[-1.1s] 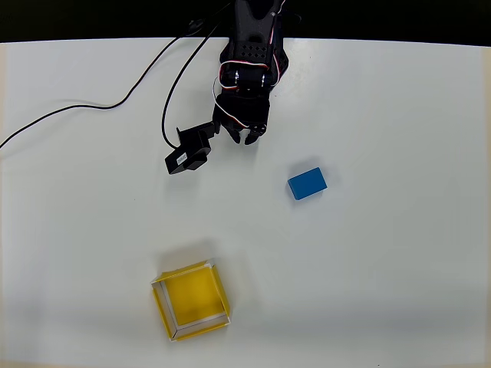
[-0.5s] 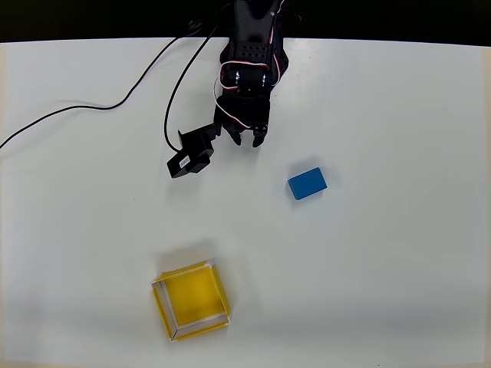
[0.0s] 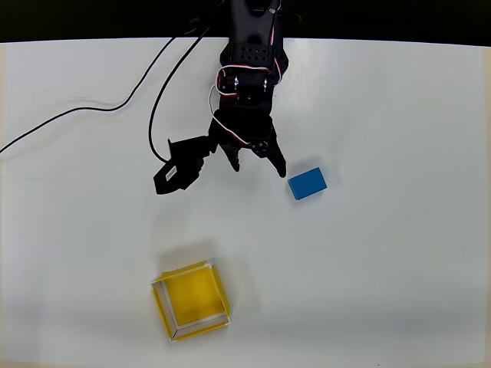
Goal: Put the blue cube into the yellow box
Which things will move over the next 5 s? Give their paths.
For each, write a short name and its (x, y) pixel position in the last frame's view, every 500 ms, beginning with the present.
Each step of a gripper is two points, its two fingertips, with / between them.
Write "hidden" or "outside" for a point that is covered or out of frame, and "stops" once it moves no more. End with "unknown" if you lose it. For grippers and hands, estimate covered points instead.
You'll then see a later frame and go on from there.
blue cube: (308, 184) (308, 184) (308, 184) hidden hidden (294, 200) (264, 224) (202, 283) (180, 302) (189, 303) (206, 300)
gripper: (239, 172)/(277, 181) (265, 191)/(300, 220) (291, 164)/(317, 199) (298, 167)/(321, 200) (300, 175)/(315, 197) (291, 186)/(305, 199) (257, 213)/(273, 224) (198, 277)/(217, 288) (172, 303)/(191, 313) (171, 302)/(189, 313) (169, 295)/(199, 313)

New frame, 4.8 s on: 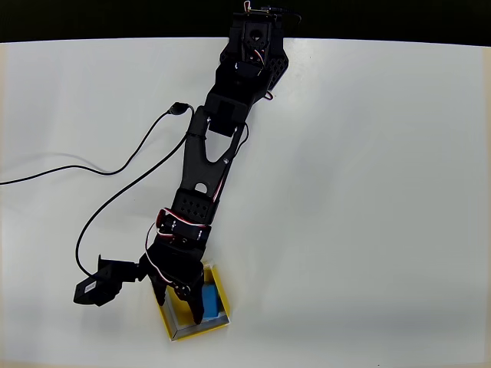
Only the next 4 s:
gripper: (163, 306)/(192, 324) (190, 271)/(214, 281) (231, 210)/(237, 211) (237, 175)/(237, 175) (241, 143)/(241, 143) stops

